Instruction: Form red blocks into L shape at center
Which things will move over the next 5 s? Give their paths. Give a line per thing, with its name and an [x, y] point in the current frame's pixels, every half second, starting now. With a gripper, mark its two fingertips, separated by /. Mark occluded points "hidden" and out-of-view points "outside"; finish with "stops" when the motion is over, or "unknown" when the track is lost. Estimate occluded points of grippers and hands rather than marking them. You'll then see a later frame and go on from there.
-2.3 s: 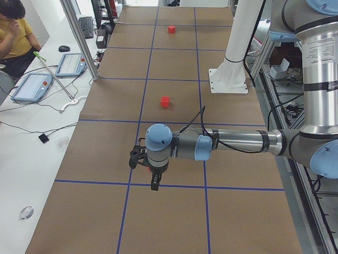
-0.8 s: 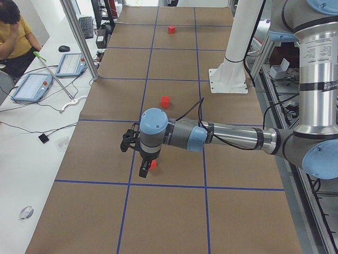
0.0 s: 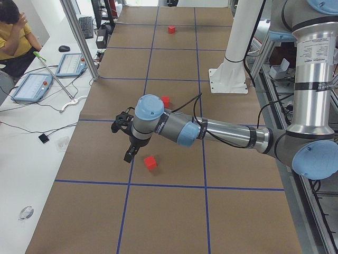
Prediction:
red cube: [172, 30] [172, 30] [172, 30] [172, 30] [172, 30] [167, 35] [161, 41] [162, 50] [167, 61] [171, 68] [174, 75]
robot's right gripper: [170, 8]/[168, 4] [171, 19]/[167, 15] [172, 27]/[168, 23] [173, 30]/[169, 26] [173, 31]/[170, 28] [170, 31]/[168, 28] [161, 37]/[160, 34] [162, 53]/[162, 49] [172, 69]/[172, 65] [176, 77]/[176, 72] [176, 78]/[176, 74]

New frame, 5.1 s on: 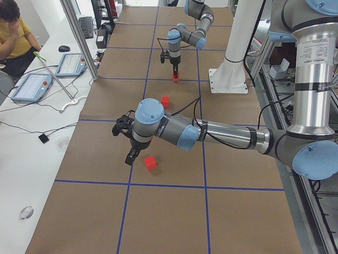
robot's left gripper: [130, 162]/[141, 146] [130, 162]/[141, 146] [130, 162]/[141, 146] [129, 154]/[140, 140] [139, 126]/[148, 113] [156, 107]/[161, 95] [170, 100]/[173, 89] [168, 103]/[170, 94] [166, 104]/[169, 95] [164, 105]/[166, 96] [164, 104]/[165, 98]
robot's right gripper: [176, 78]/[176, 74] [175, 80]/[175, 75] [174, 79]/[174, 72] [163, 62]/[165, 55] [152, 35]/[152, 29] [153, 13]/[152, 8] [163, 5]/outside stops

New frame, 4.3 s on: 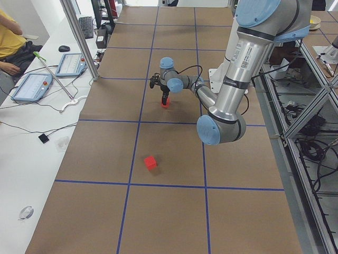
red cube: [165, 103] [164, 99] [164, 95] [162, 87] [165, 82] [167, 77] [169, 76] stops
robot's left gripper: [164, 105]/[167, 96] [164, 105]/[166, 98] [162, 101]/[164, 96] [161, 88]/[162, 83] [163, 78]/[163, 73] [167, 78]/[168, 73] [169, 78]/[170, 73] stops

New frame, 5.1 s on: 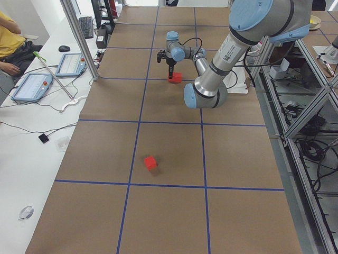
robot's left gripper: [171, 79]/[171, 75] [171, 79]/[171, 75] [171, 79]/[171, 75] [170, 79]/[171, 75] [170, 79]/[171, 73] [166, 76]/[167, 68] [157, 74]/[161, 66] [149, 88]/[155, 80] [140, 111]/[150, 103] [140, 136]/[152, 127] [144, 152]/[156, 145]

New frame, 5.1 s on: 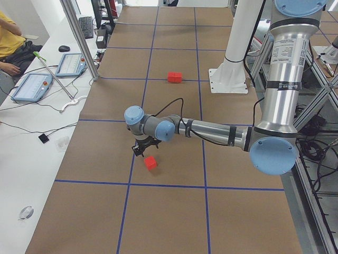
red cube: [151, 162] [151, 162] [151, 162] [151, 163] [151, 163] [150, 162] [146, 151] [141, 139] [138, 121] [137, 94] [139, 76]
robot's left gripper: [144, 155]/[156, 148] [143, 164]/[156, 155] [142, 169]/[155, 160] [142, 168]/[155, 159] [143, 167]/[156, 158] [146, 169]/[159, 161] [150, 169]/[159, 164] [142, 153]/[149, 148] [126, 113]/[135, 110] [125, 84]/[133, 83] [139, 80]/[146, 79]

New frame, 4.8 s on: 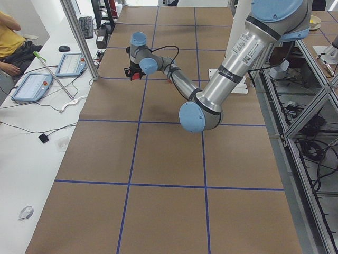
red cube: [136, 76] [147, 76] [157, 76] [163, 78] [167, 80] [169, 80] stops
robot's left gripper: [131, 80]/[139, 79] [148, 77]/[156, 76] [154, 80]/[162, 80] [162, 82]/[169, 82] [164, 83]/[171, 84] [166, 84]/[173, 84] stops

